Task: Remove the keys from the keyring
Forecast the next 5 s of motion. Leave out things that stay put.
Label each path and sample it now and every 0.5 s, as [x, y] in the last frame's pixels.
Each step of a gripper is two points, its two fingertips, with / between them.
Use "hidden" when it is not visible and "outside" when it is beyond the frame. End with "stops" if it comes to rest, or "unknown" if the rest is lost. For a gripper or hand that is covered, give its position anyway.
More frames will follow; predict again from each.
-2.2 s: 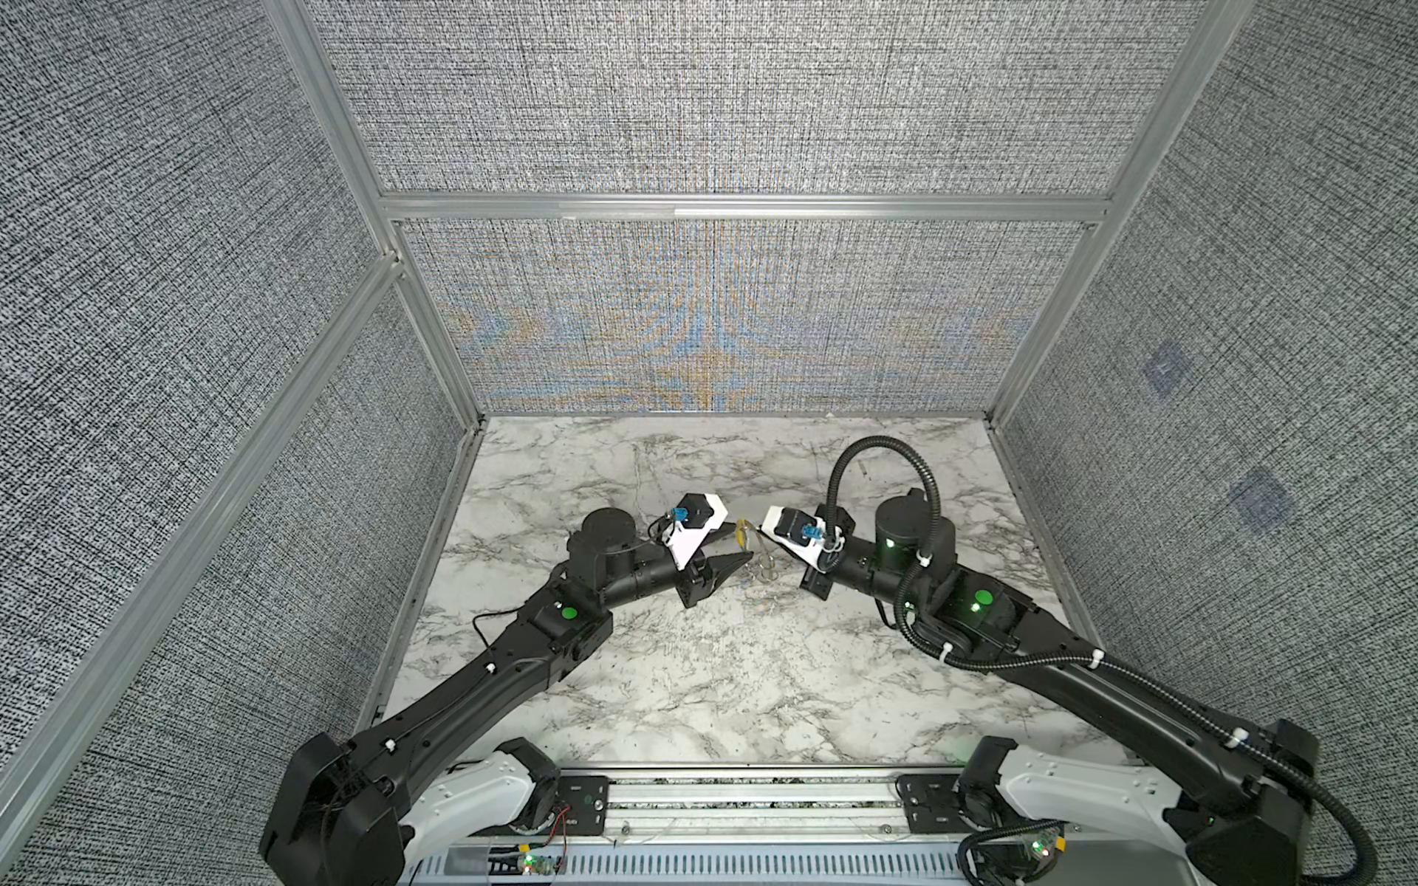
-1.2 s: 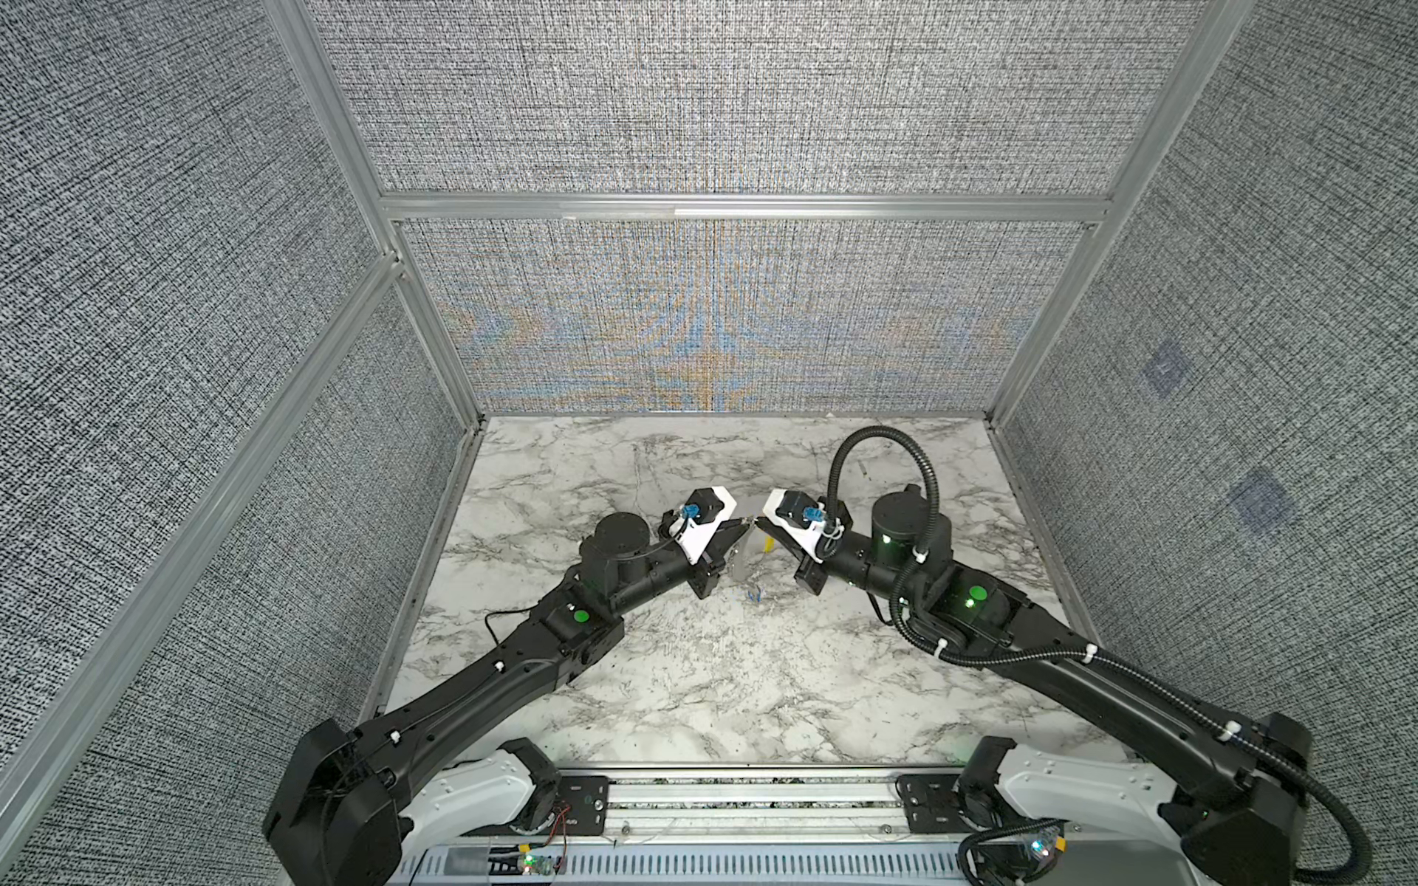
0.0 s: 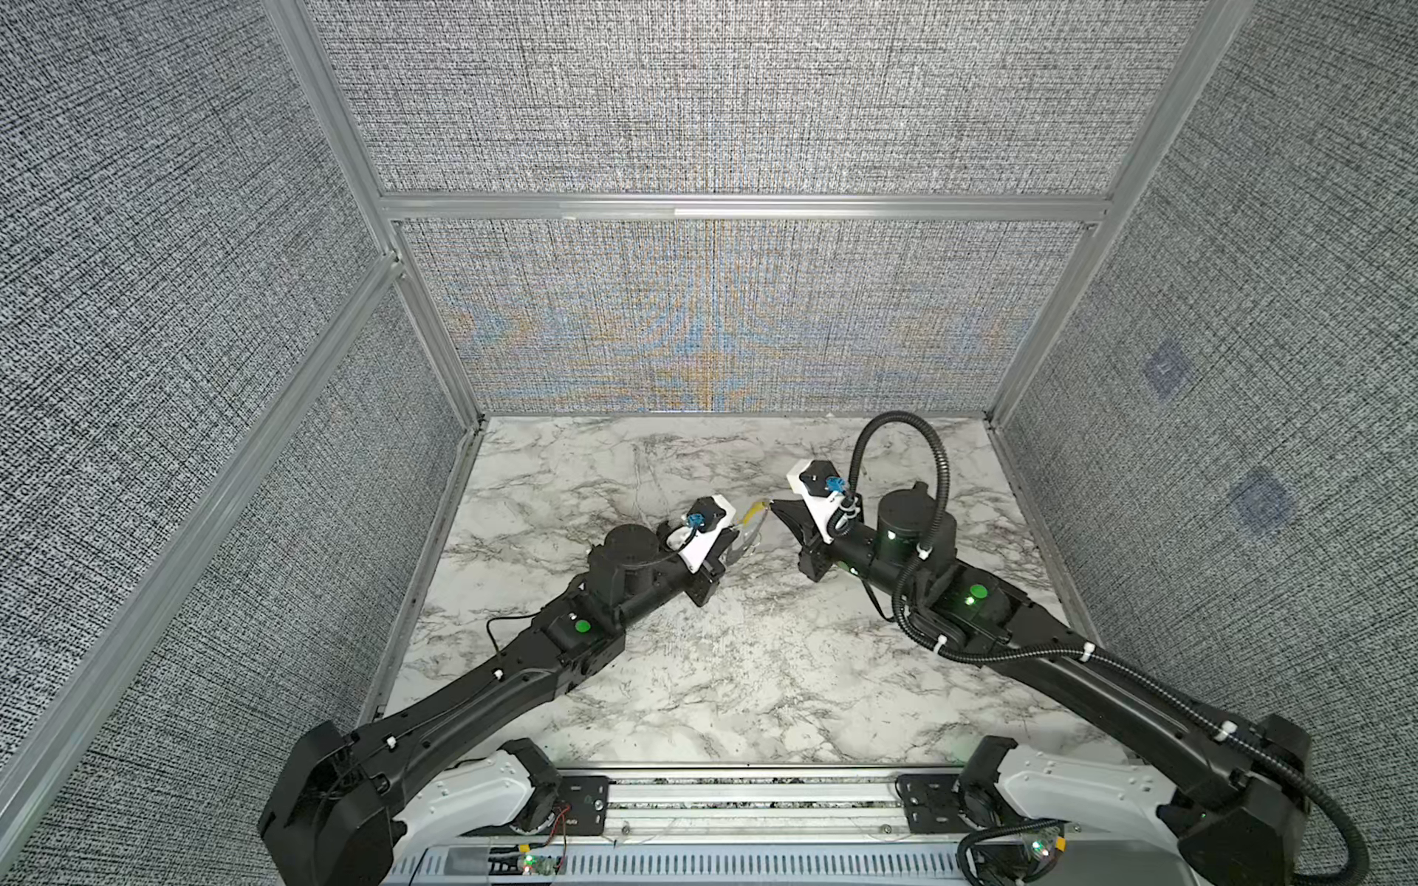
large metal keyring with yellow sleeve: [747, 532] [805, 557] [840, 565] [797, 573] [751, 585] [736, 600] stops
small blue-headed key: [720, 574] [770, 590] hidden [800, 580] stops
left gripper: [736, 529]/[740, 536] [696, 558]/[702, 564] [677, 565]/[680, 572] [663, 546]/[664, 556] [649, 537]/[649, 548] [659, 538]/[659, 548] [702, 551]/[706, 559] [752, 575]/[761, 579] [756, 577]/[766, 582] [763, 574]/[772, 580] [768, 573]/[777, 578]
right gripper: [769, 501]/[769, 505] [817, 527]/[817, 532] [840, 539]/[840, 544] [789, 542]/[790, 546] [728, 563]/[732, 568] [723, 579]/[729, 586] [777, 567]/[782, 573] [813, 573]/[817, 578] [833, 578]/[837, 584] stops

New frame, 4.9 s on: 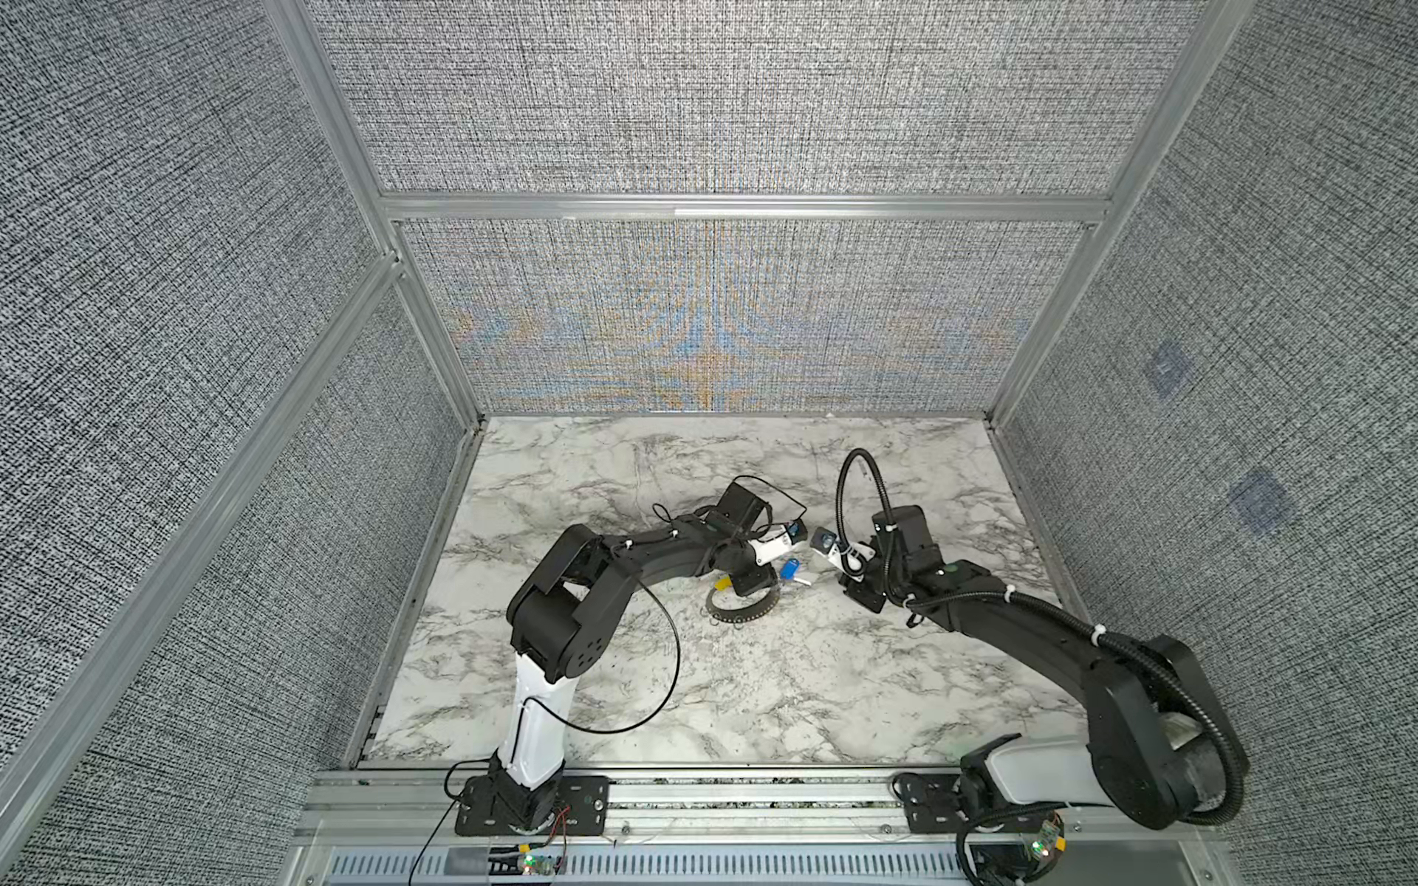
large metal keyring with yellow sleeve: [742, 598] [742, 598] [744, 598] [744, 594] [761, 581] [786, 566] [797, 564] [803, 570] [797, 572] [791, 579] [782, 586]
left gripper: [767, 574]/[776, 578] [771, 569]/[780, 576] [771, 571]/[780, 578] [770, 570]/[778, 574] [778, 556]/[783, 561] [790, 540]/[792, 545] [798, 536]/[798, 540] [797, 545]/[797, 549] [795, 546]/[795, 550] [795, 551]/[795, 558] [790, 549]/[790, 572]
right gripper: [837, 578]/[842, 585] [840, 580]/[844, 587] [840, 580]/[844, 587] [841, 579]/[846, 586] [830, 571]/[835, 579] [810, 565]/[811, 570] [810, 558]/[808, 565] [819, 547]/[813, 565] [806, 548]/[804, 558] [800, 553]/[800, 561] [797, 562]/[797, 568]

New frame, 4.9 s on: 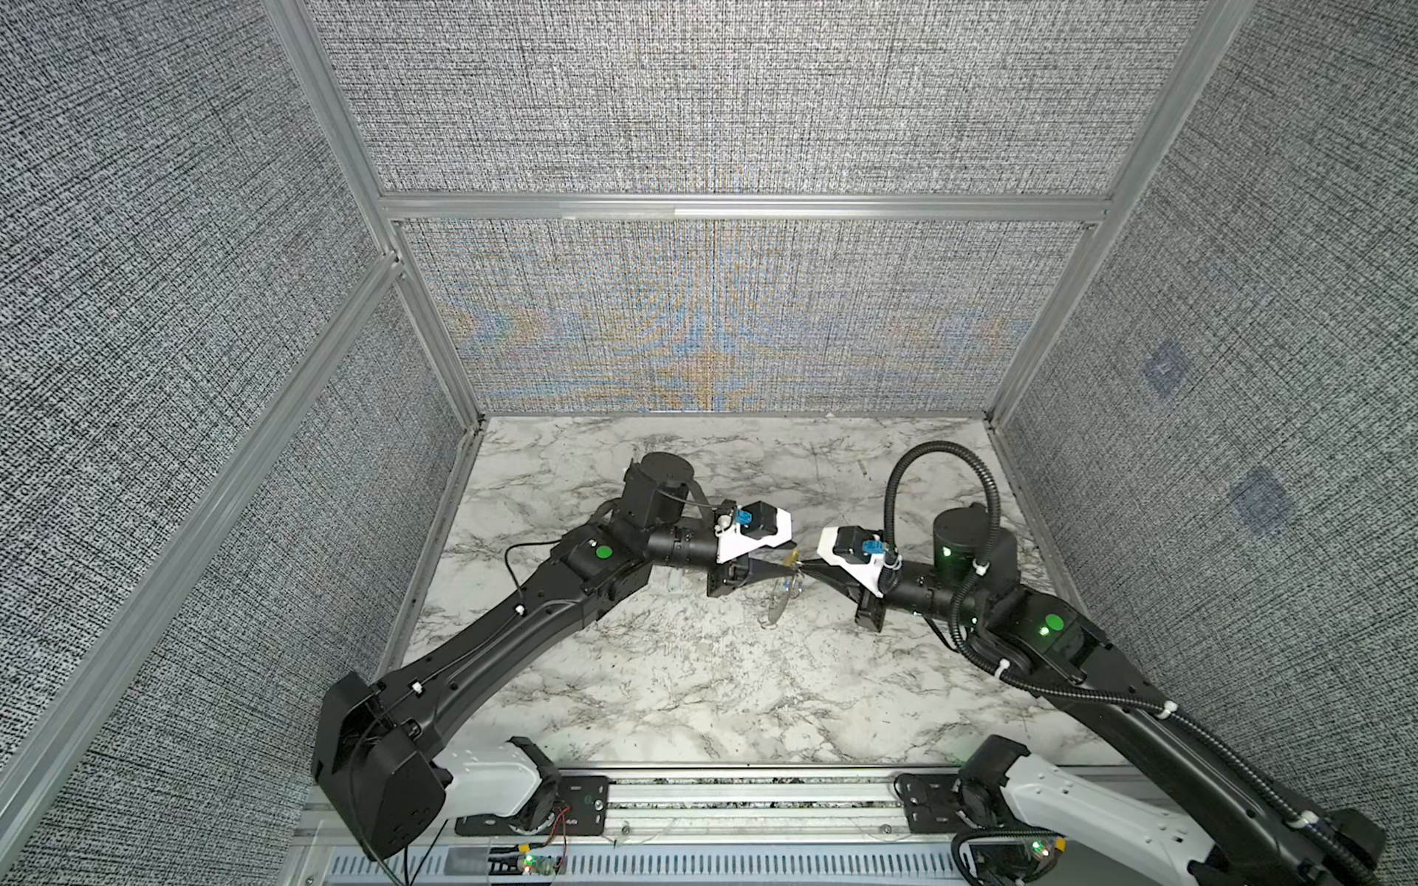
left gripper: [793, 549]/[793, 571] [776, 550]/[778, 573] [780, 551]/[781, 571] [783, 549]/[783, 564] [783, 542]/[783, 553] [784, 536]/[784, 542] [784, 541]/[784, 546] [784, 546]/[784, 551] [770, 547]/[771, 563] stops

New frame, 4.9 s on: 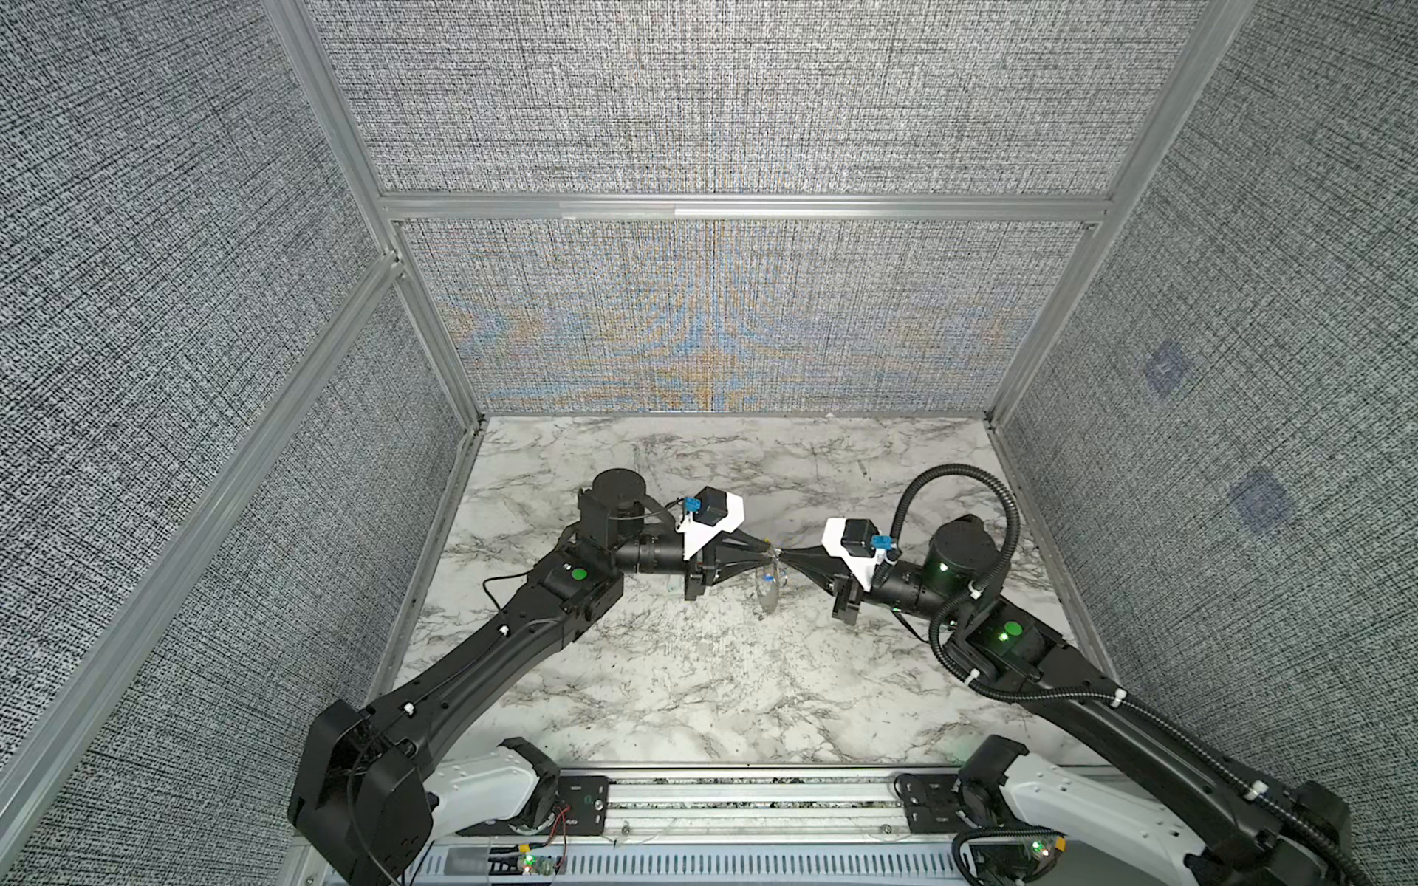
small blue-headed key: [769, 585] [773, 577] [775, 578] [780, 581] [780, 578] [774, 585] [772, 594] [772, 601] [768, 614] stops

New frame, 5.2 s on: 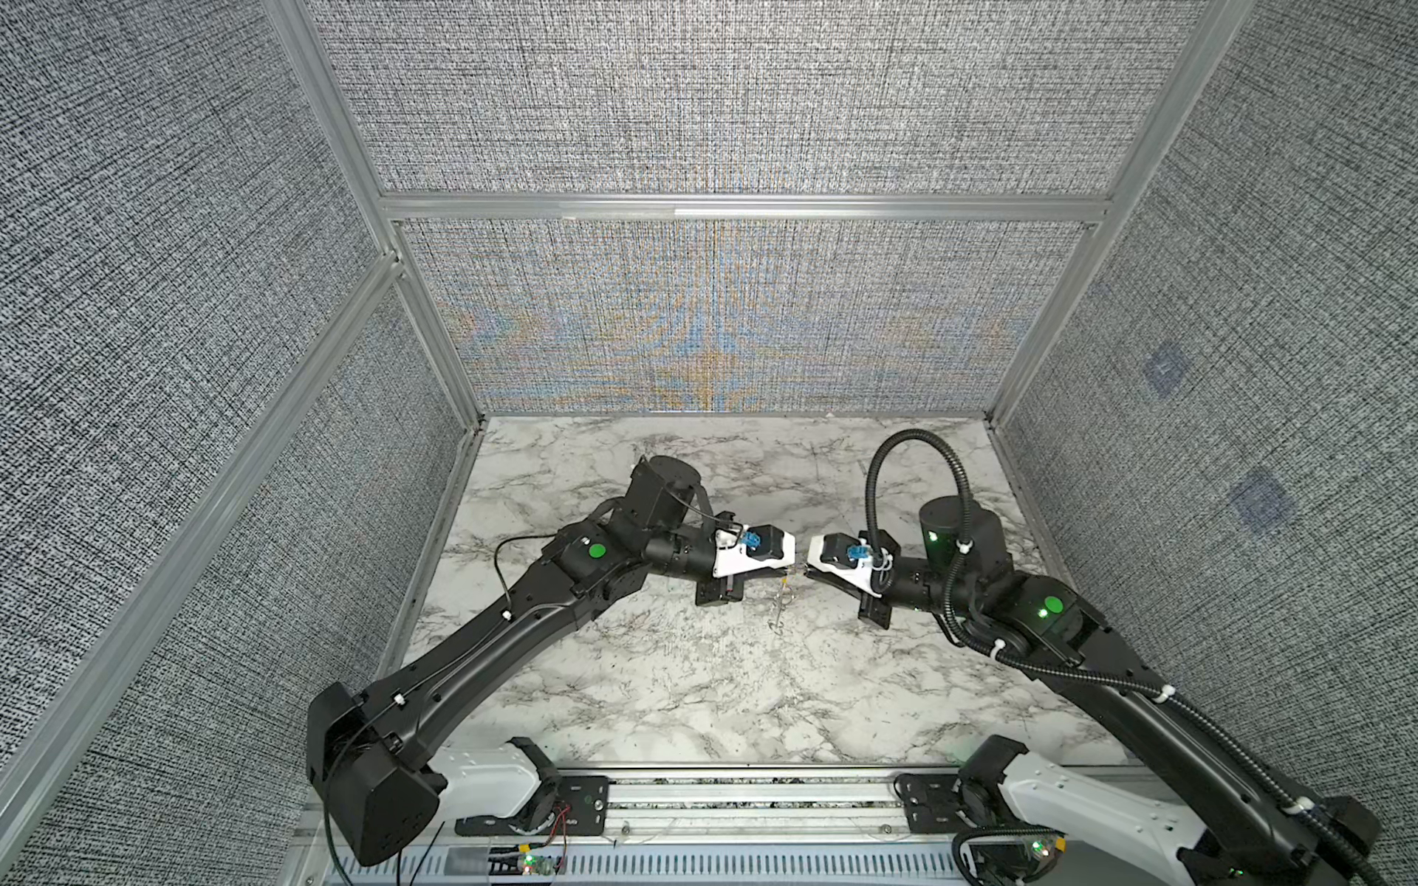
large metal keyring with yellow sleeve: [780, 594] [782, 592] [782, 590] [781, 581] [787, 576] [786, 577] [786, 570] [794, 565] [806, 565] [806, 567] [782, 565]
small blue-headed key: [776, 616] [779, 618] [780, 616] [793, 585] [793, 571] [792, 571] [789, 545] hidden hidden hidden [782, 556]
left gripper: [789, 567]/[789, 571] [787, 562]/[787, 566] [788, 556]/[788, 560] [789, 546]/[789, 550] [791, 543]/[791, 548] [789, 543]/[789, 549] [792, 536]/[790, 549] [796, 539]/[796, 548] [813, 554]/[813, 563] [813, 554]/[813, 563] [789, 532]/[789, 536]
right gripper: [806, 567]/[804, 574] [803, 562]/[799, 570] [796, 559]/[793, 566] [809, 542]/[802, 566] [804, 540]/[800, 557] [793, 541]/[791, 551] [793, 543]/[791, 550] [794, 545]/[794, 552] [809, 547]/[809, 554] [811, 552]/[811, 558] [815, 540]/[809, 560]

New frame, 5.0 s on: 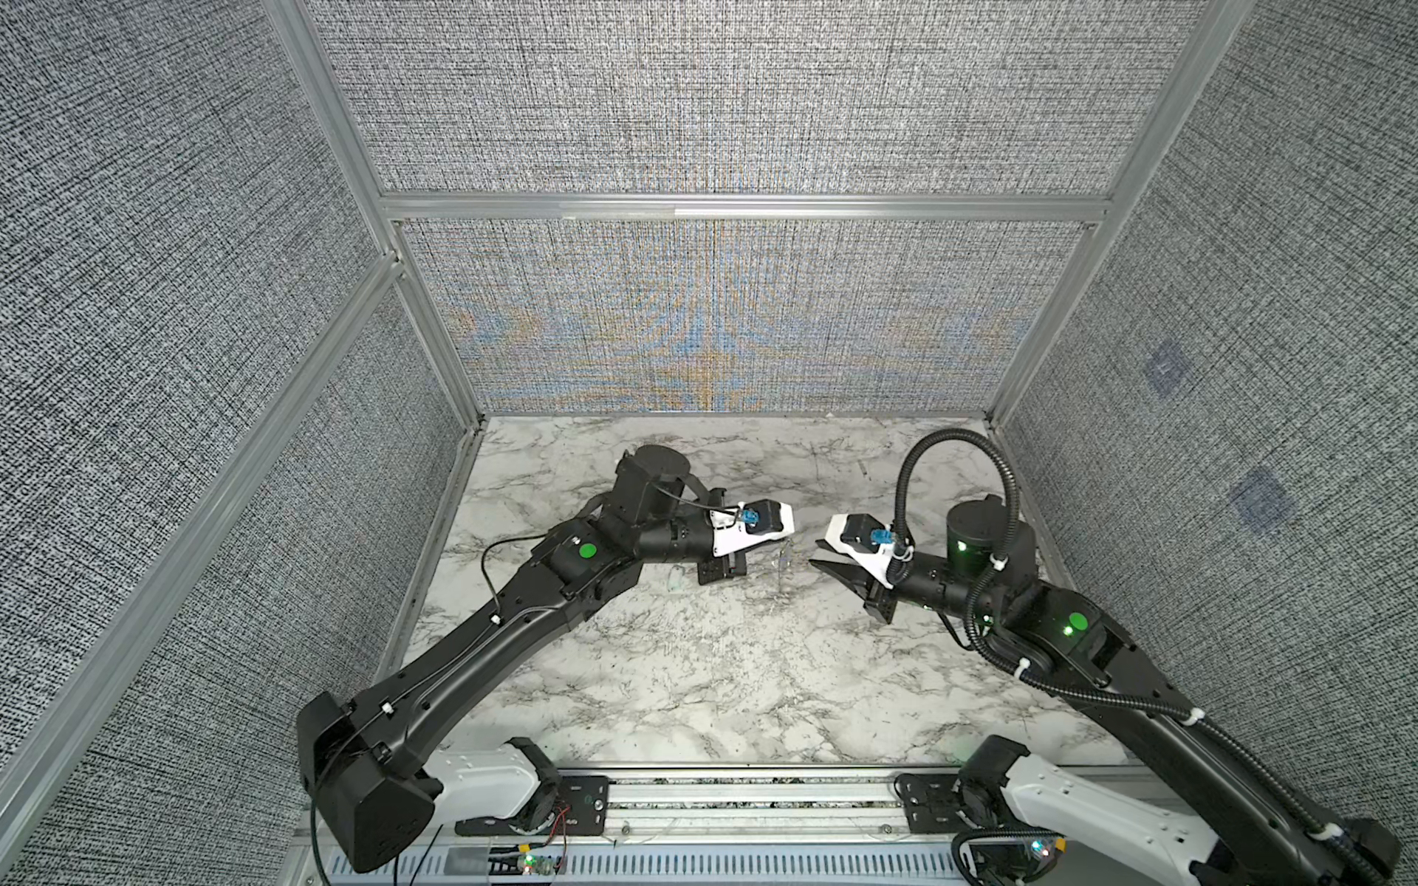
left gripper: [789, 532]/[789, 536] [782, 525]/[782, 529] [784, 525]/[784, 529] [786, 530]/[786, 535] [785, 532]/[785, 536] [784, 525]/[784, 541] [778, 503]/[782, 529] [800, 525]/[795, 543] [809, 532]/[809, 543] [806, 532]/[806, 540] [797, 526]/[797, 532]
right gripper: [815, 540]/[809, 560] [813, 525]/[804, 547] [804, 521]/[797, 543] [795, 524]/[792, 541] [790, 530]/[789, 537] [787, 533]/[787, 538] [789, 534]/[789, 538] [793, 536]/[793, 540] [798, 536]/[798, 543] [803, 533]/[802, 545] [810, 530]/[805, 547]

